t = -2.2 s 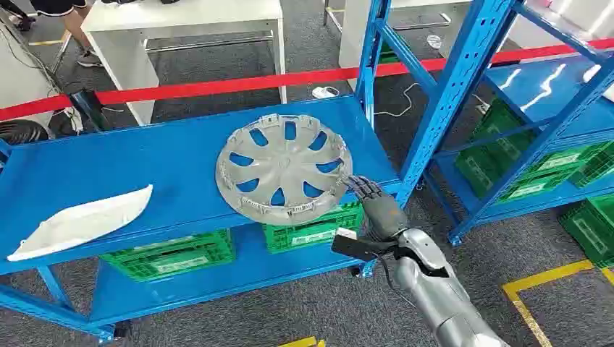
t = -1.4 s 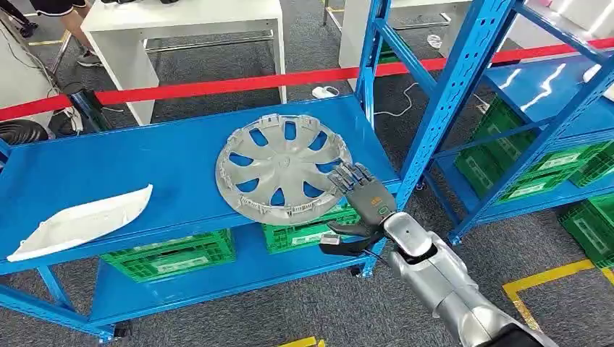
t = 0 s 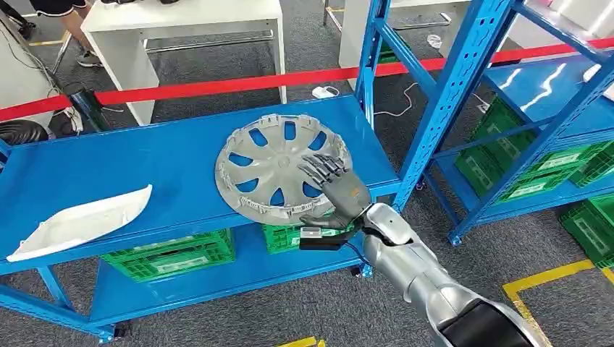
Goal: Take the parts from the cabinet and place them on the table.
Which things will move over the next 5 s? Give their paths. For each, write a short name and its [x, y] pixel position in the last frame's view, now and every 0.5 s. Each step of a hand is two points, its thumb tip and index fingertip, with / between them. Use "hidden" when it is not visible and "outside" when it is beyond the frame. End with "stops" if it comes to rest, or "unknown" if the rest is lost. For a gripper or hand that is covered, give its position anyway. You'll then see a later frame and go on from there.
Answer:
grey plastic hubcap: [283, 169] [283, 169] [283, 169] [283, 169] [283, 169] [283, 169] [283, 169] [279, 174] [275, 181] [276, 187] [281, 187]
right robot hand: [300, 219]/[298, 166] [289, 227]/[284, 180] [304, 231]/[300, 186] [317, 228]/[316, 183] [321, 222]/[320, 177] [322, 221]/[317, 173] [314, 221]/[310, 172] [317, 225]/[311, 175] [319, 228]/[314, 178] [319, 227]/[316, 180] [308, 225]/[304, 178]

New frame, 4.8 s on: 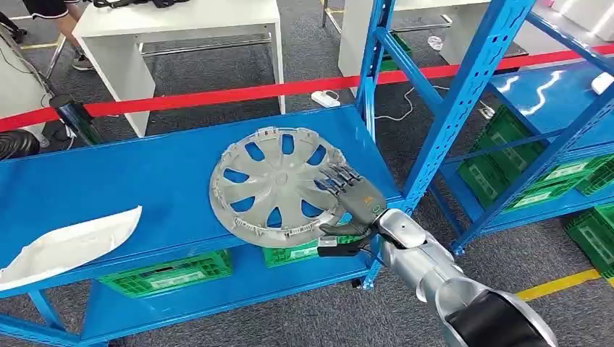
grey plastic hubcap: [281, 187] [280, 187] [279, 187] [279, 187] [278, 187] [280, 187] [282, 186] [283, 185] [290, 178] [299, 172] [305, 171]
right robot hand: [319, 226]/[316, 180] [290, 224]/[285, 174] [277, 224]/[272, 175] [273, 229]/[266, 185] [272, 238]/[259, 206] [277, 238]/[265, 207] [284, 236]/[274, 203] [287, 235]/[277, 202] [295, 229]/[287, 203] [305, 223]/[298, 203] [311, 221]/[304, 201]

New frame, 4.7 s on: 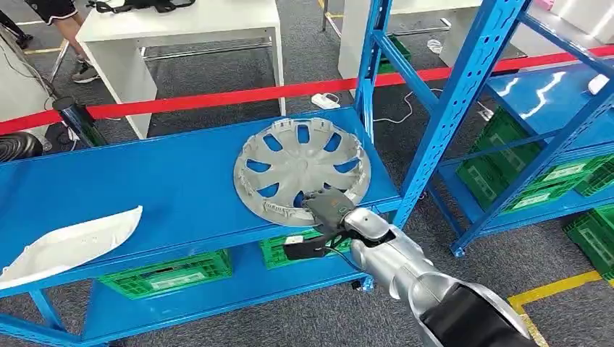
grey plastic hubcap: [302, 172] [307, 171] [307, 163] [304, 147] [307, 139] [314, 141] [314, 136] [310, 136] stops
right robot hand: [308, 221]/[301, 202] [313, 220]/[306, 201] [312, 207]/[306, 187] [308, 185]/[301, 164] [308, 169]/[299, 149] [309, 158]/[300, 137] [305, 150]/[297, 127] [299, 148]/[289, 122] [296, 143]/[286, 110] [298, 144]/[288, 113] [300, 145]/[291, 115]

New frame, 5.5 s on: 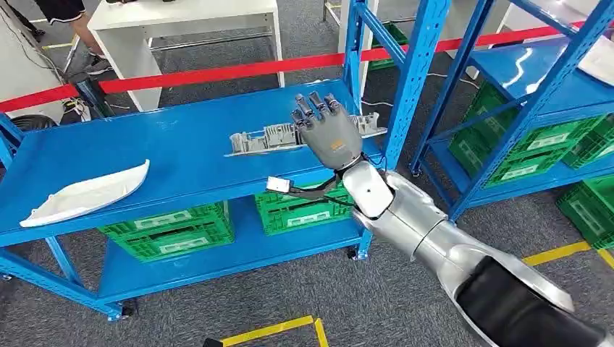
grey plastic hubcap: [306, 136] [309, 134] [305, 143] [322, 176] [323, 178] [329, 174] [339, 166] [349, 158] [334, 148] [340, 150] [347, 159]
right robot hand: [301, 146]/[294, 118] [297, 143]/[289, 116] [293, 144]/[284, 116] [292, 153]/[282, 119] [296, 155]/[288, 120] [304, 149]/[297, 113] [313, 139]/[308, 102] [322, 129]/[320, 91] [323, 120]/[327, 90] [323, 121]/[325, 89] [325, 127]/[325, 90]

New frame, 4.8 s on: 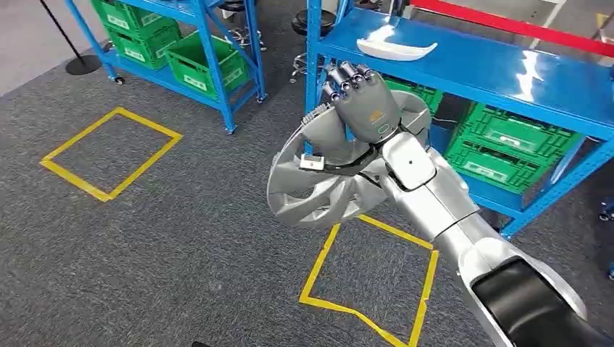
grey plastic hubcap: [348, 158] [345, 160] [342, 162] [319, 144] [337, 171] [327, 166] [317, 160] [307, 155] [320, 159] [332, 163] [331, 165]
right robot hand: [326, 127]/[326, 90] [324, 127]/[323, 91] [321, 127]/[319, 91] [310, 125]/[317, 96] [312, 143]/[311, 106] [303, 139]/[301, 102] [294, 135]/[291, 97] [285, 130]/[281, 92] [292, 133]/[288, 94] [298, 136]/[294, 96] [304, 135]/[301, 95]

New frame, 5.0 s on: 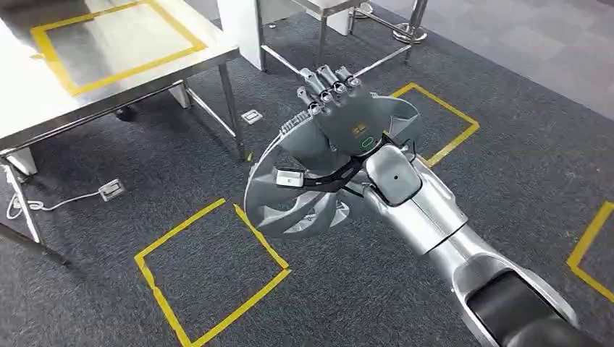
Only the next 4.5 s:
grey plastic hubcap: [331, 165] [325, 167] [335, 173] [338, 174] [336, 173] [336, 173] [335, 167] [350, 168] [345, 171] [341, 174]
right robot hand: [304, 135]/[301, 95] [308, 141]/[308, 101] [315, 150]/[313, 108] [319, 150]/[318, 109] [320, 150]/[321, 113] [319, 153]/[321, 117] [321, 151]/[324, 117] [323, 149]/[325, 112] [323, 148]/[324, 110] [323, 148]/[323, 108]

